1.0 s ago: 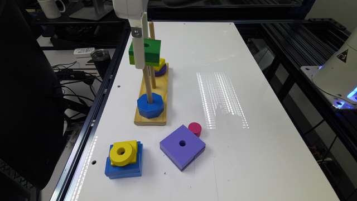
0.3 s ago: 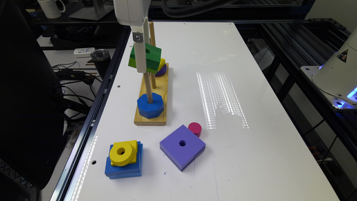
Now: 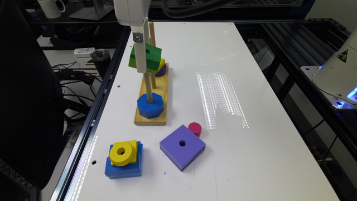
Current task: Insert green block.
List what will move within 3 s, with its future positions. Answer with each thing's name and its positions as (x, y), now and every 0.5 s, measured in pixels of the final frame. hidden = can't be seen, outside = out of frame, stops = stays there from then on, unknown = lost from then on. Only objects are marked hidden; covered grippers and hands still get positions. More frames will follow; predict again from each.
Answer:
green square block: (146, 59) (146, 59) (146, 59) (146, 59) (147, 69) (150, 97) (150, 98)

